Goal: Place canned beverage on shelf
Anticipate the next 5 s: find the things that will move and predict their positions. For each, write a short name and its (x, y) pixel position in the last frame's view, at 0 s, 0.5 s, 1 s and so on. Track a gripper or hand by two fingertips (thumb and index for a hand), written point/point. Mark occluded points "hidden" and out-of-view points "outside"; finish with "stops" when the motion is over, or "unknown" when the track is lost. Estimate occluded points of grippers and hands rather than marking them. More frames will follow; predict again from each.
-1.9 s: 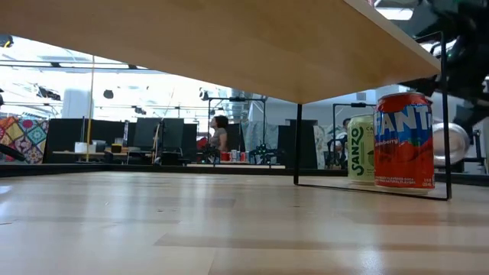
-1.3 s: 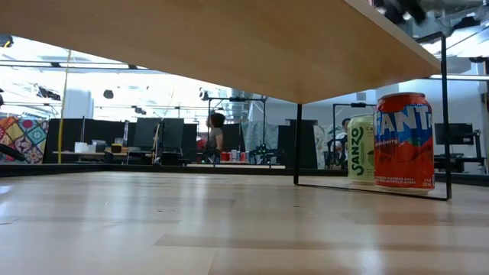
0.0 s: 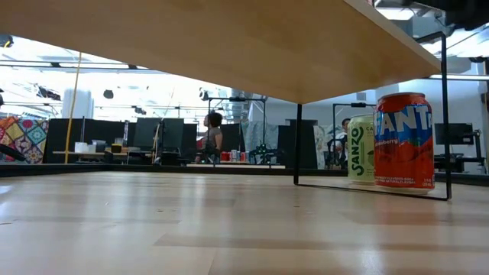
black robot gripper: outside (355, 15)/(368, 27) (351, 18)/(364, 32) (346, 19)/(359, 33) stops

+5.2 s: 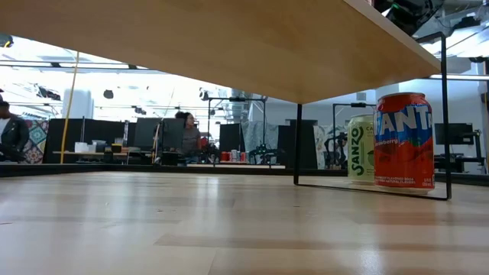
human hand: outside outside outside (57, 141)/(64, 137) (84, 121)/(90, 126) (88, 120)/(92, 127) (94, 119)/(99, 126) (82, 114)/(88, 120) (71, 112)/(77, 116) (66, 112)/(72, 117) (64, 112)/(70, 118)

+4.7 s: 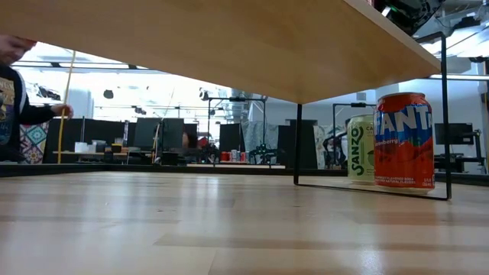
human hand: (64, 112)/(70, 117) (63, 112)/(70, 118) (69, 113)/(74, 118) (59, 133)/(65, 137) (43, 159)/(51, 162) outside outside outside outside outside outside

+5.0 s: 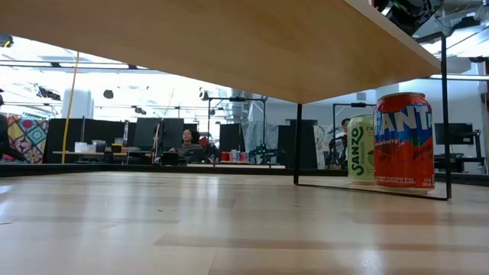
black robot gripper: (344, 17)/(357, 31) outside outside outside (352, 12)/(378, 21) (353, 13)/(379, 20) (351, 15)/(377, 23) (350, 14)/(376, 22) (348, 14)/(374, 21) (347, 12)/(373, 20) (345, 9)/(371, 17)

